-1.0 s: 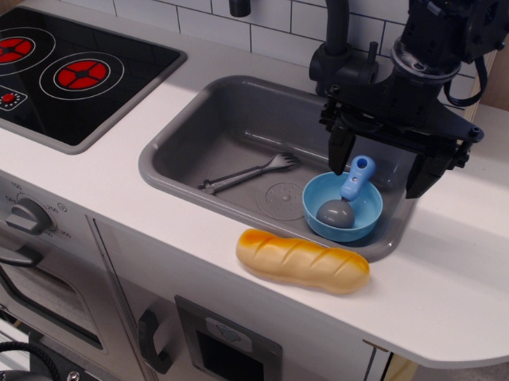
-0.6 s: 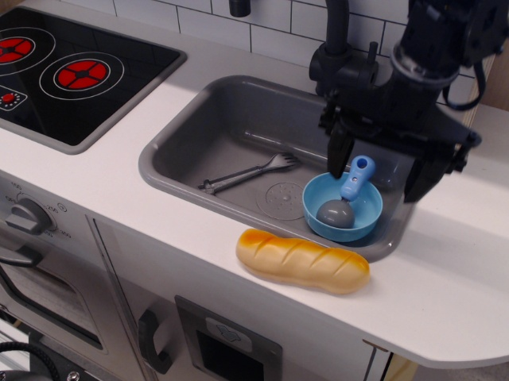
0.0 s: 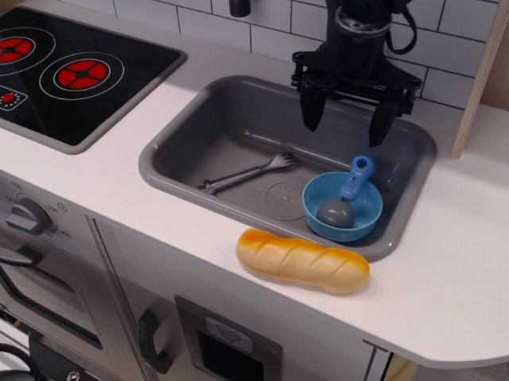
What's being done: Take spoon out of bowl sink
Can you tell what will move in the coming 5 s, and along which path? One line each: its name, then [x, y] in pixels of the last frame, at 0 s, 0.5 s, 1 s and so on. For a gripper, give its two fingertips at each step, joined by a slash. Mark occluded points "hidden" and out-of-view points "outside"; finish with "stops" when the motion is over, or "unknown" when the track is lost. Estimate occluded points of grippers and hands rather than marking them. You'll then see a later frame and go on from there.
gray spoon with blue handle: [346, 194] [346, 194] [346, 194] [346, 196] [340, 187] [320, 158] [265, 141] [247, 176] [261, 190] [268, 194] [275, 199]
black robot gripper: [312, 130]/[374, 146] [330, 155]/[388, 173] [332, 163]/[381, 179] [341, 171]/[376, 180] [338, 160]/[369, 168] [317, 127]/[348, 132] [267, 109]/[293, 117] [254, 151]/[277, 164] [265, 167]/[288, 180] [265, 166]/[302, 183] [266, 165]/[317, 185]

